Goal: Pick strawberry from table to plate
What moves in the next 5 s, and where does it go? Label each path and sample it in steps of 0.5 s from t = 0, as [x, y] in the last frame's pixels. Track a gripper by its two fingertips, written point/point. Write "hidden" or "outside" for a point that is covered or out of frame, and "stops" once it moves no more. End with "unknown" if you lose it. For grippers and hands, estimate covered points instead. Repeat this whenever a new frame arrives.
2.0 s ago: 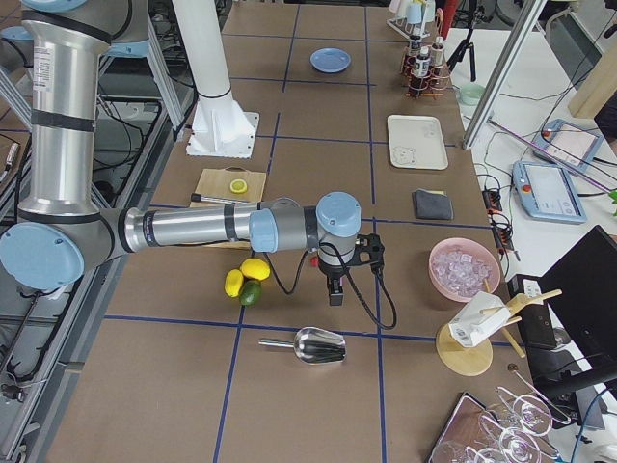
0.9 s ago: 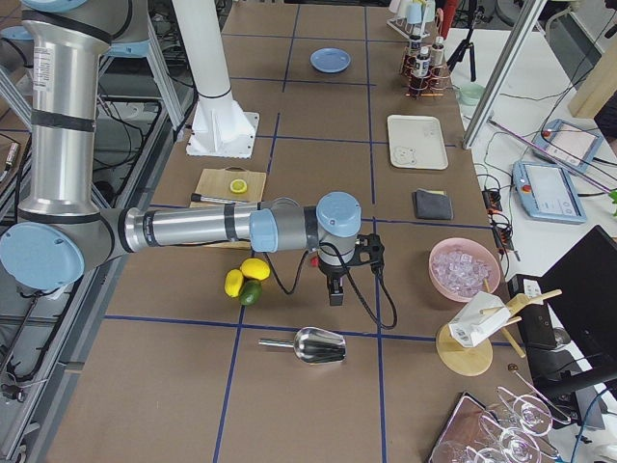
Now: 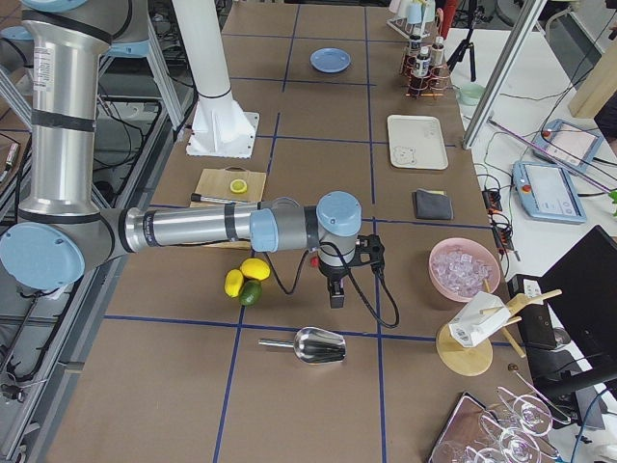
robot's left gripper: outside outside outside/[337, 3] [339, 18]/[337, 24] [336, 34]/[333, 40] [332, 43]/[329, 50] [333, 47]/[329, 53] [333, 50]/[330, 56] stops

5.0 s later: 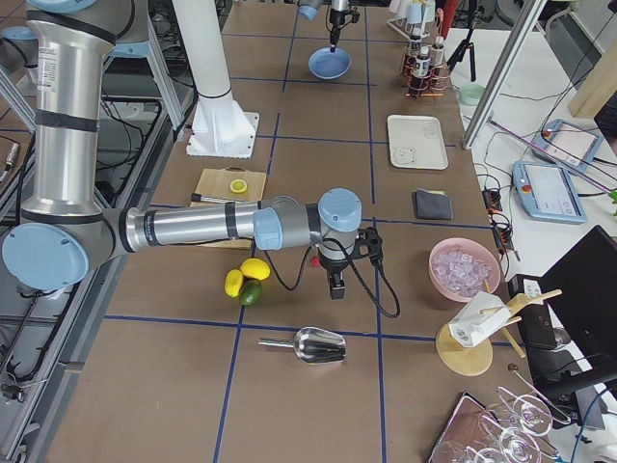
blue plate: [329, 64] [338, 77] [332, 105] [325, 131] [325, 134] stops
robot's left gripper: [332, 54]/[332, 54] [339, 67]/[339, 67] [327, 102]/[327, 102] [324, 119]/[324, 120] [324, 123]/[324, 123] [325, 124]/[325, 124] [326, 120]/[326, 123] [333, 109]/[333, 112] [335, 105]/[336, 108] stops
robot's right gripper: [329, 262]/[334, 293] [328, 254]/[333, 285] [328, 253]/[333, 284] [328, 253]/[333, 284] [327, 252]/[333, 283] [327, 252]/[332, 282] [327, 248]/[332, 278] [318, 240]/[320, 267] [312, 243]/[310, 268] [316, 250]/[313, 273] [315, 251]/[312, 272]

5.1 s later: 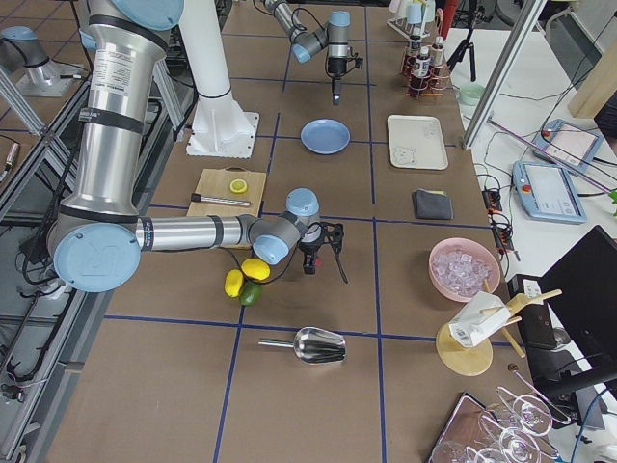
red strawberry: [315, 261] [320, 246] [325, 230] [328, 208] [326, 170] [324, 133] [324, 130] [325, 133] [325, 135] [326, 138] hidden
robot's left gripper: [335, 104]/[336, 107] [335, 103]/[335, 106] [335, 103]/[335, 106] [340, 93]/[340, 96] [354, 75]/[351, 78] [367, 52]/[363, 57] stops
robot's right gripper: [315, 252]/[312, 272] [314, 256]/[312, 270] [316, 249]/[315, 258] [332, 201]/[331, 210] [334, 152]/[332, 159] [324, 127]/[322, 134] [322, 130]/[320, 136] [324, 134]/[322, 139] [325, 137]/[322, 143] [325, 138]/[322, 144] [328, 127]/[322, 143]

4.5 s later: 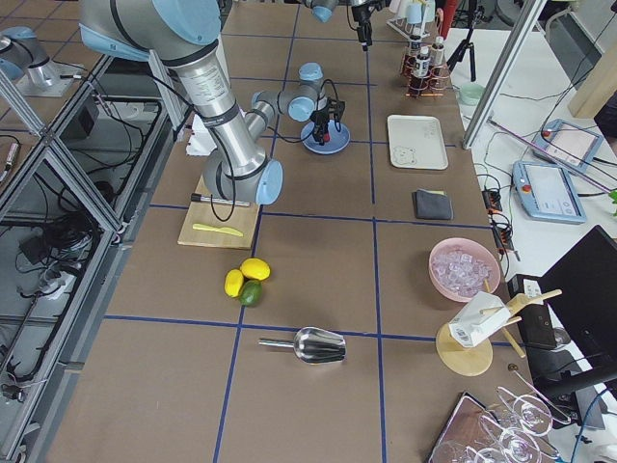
robot's left gripper: [370, 47]/[366, 52] [369, 47]/[365, 53] [369, 39]/[363, 45] [369, 7]/[362, 16] outside outside outside outside outside stops
robot's right gripper: [325, 137]/[322, 144] [328, 127]/[322, 142] [331, 138]/[327, 157] [339, 180]/[341, 202] [347, 228]/[353, 254] [349, 262]/[357, 291] [347, 268]/[356, 298] [346, 269]/[353, 300] [342, 274]/[351, 305] stops

